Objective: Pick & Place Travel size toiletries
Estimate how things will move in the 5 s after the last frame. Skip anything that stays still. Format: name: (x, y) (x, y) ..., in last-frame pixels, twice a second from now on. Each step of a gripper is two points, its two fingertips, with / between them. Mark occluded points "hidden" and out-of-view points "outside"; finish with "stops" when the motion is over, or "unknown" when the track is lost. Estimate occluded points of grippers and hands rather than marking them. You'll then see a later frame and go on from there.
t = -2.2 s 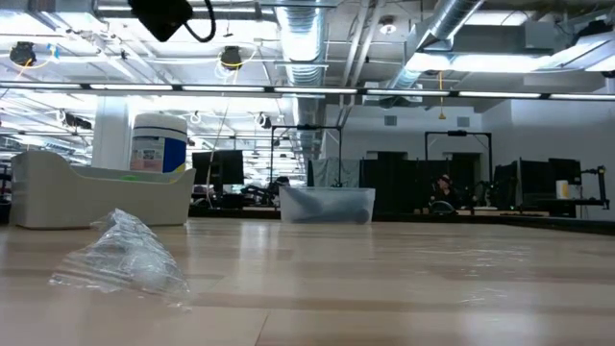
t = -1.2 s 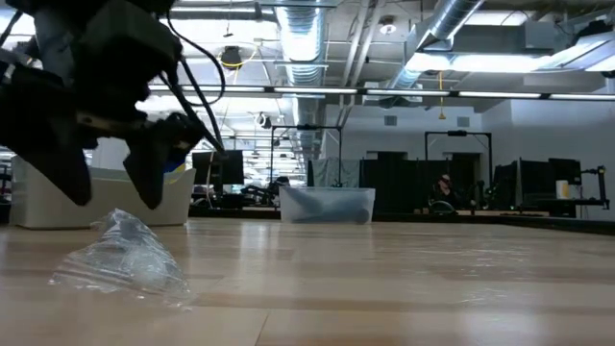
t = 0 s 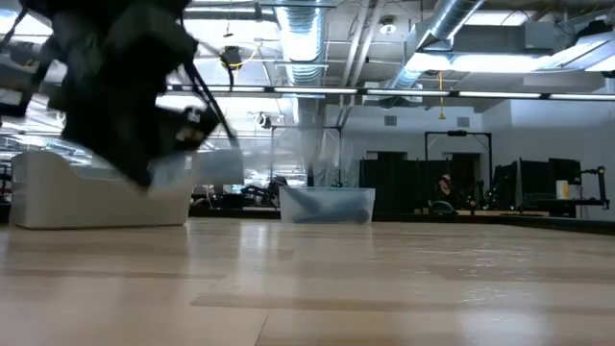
clear plastic bag: (240, 160) (111, 51) hidden hidden hidden hidden hidden hidden hidden hidden hidden
robot's left gripper: (161, 193)/(149, 192) (10, 10)/outside outside outside outside outside outside outside (119, 4)/(119, 4) (113, 35)/(113, 35) (117, 31)/(116, 31)
robot's right gripper: outside outside outside outside outside outside outside (496, 2)/(496, 2) (485, 46)/(485, 46) (485, 58)/(485, 58) (485, 57)/(485, 57)

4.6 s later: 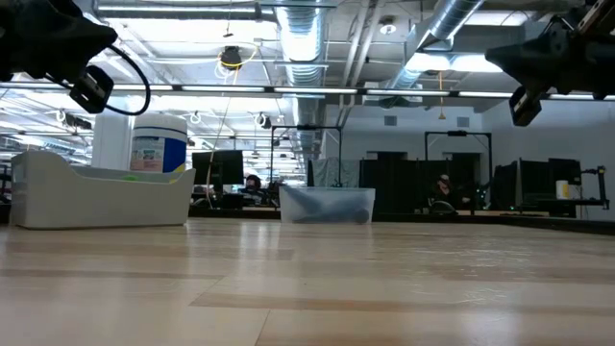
robot's left gripper: (113, 35)/(113, 34) (117, 30)/(116, 29) (87, 9)/(85, 8) (128, 40)/(127, 39) (139, 46)/(137, 45) (139, 45)/(137, 44) stops
robot's right gripper: (485, 59)/(485, 59) (486, 52)/(486, 52) (489, 69)/(489, 69) (493, 80)/(493, 80) (486, 86)/(486, 86) stops

